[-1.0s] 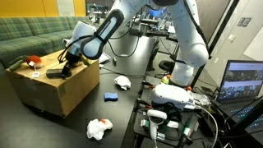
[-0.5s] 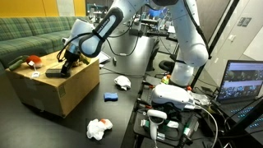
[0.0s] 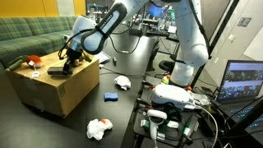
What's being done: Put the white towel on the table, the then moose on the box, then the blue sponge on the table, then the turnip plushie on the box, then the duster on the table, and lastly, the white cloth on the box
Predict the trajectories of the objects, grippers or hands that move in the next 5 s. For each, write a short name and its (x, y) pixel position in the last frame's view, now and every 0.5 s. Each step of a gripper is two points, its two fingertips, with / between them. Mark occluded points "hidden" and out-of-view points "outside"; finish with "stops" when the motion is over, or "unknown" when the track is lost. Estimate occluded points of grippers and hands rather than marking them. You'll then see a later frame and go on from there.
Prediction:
dark grey duster: (60, 71) (76, 75) (99, 89) (97, 102) (95, 115) (93, 111) (95, 114) stops
gripper: (68, 70)/(65, 75) (84, 73)/(82, 77) (105, 87)/(103, 92) (108, 103)/(106, 109) (102, 110)/(99, 117) (99, 107)/(96, 114) (102, 108)/(97, 119) (107, 115)/(103, 127) (106, 120)/(102, 132) (104, 123)/(100, 135) (102, 124)/(98, 134)

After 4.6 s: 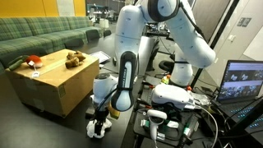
white cloth with red patch: (98, 128) (96, 129) (93, 127) (76, 109) (49, 78) (45, 71) (47, 70) (54, 69) (57, 69) (53, 68) (52, 68)
gripper: (104, 123)/(99, 135) (101, 125)/(98, 134) (98, 129)/(97, 131) (83, 111)/(82, 112) (55, 80)/(53, 80) (50, 72)/(49, 72) (53, 71)/(52, 72) (59, 70)/(58, 71) (62, 69)/(54, 74) (58, 63)/(43, 70) (60, 52)/(44, 57)

